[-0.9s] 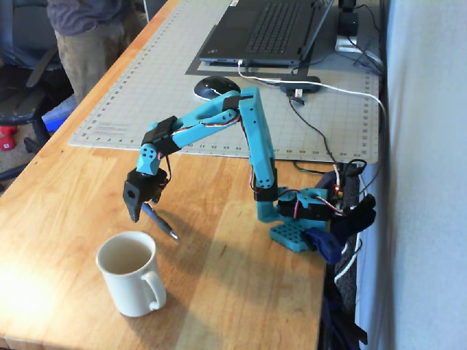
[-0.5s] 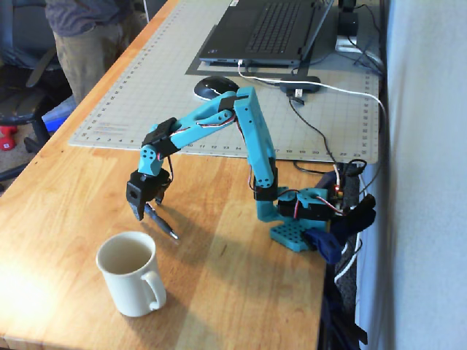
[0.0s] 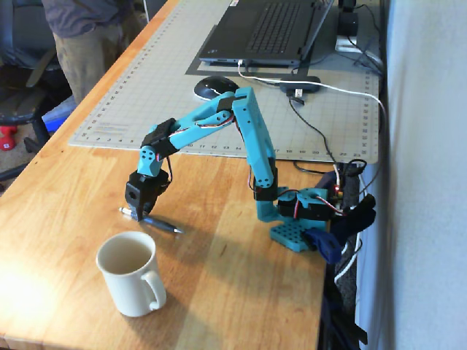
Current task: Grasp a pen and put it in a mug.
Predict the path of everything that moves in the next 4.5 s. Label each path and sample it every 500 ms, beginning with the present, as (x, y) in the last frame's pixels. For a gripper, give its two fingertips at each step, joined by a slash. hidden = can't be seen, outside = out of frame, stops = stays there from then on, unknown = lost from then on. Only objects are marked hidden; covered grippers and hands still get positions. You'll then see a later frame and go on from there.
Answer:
blue and black pen: (151, 221) (132, 204) (98, 174) (83, 179) (89, 219) (108, 255) (119, 267) stops
gripper: (140, 222)/(144, 219) (130, 212)/(135, 208) (81, 155)/(85, 153) (67, 172)/(67, 168) (76, 227)/(74, 221) (96, 248)/(94, 242) (110, 229)/(103, 214) (143, 213)/(141, 209) (211, 200)/(209, 199) (209, 202)/(207, 201)

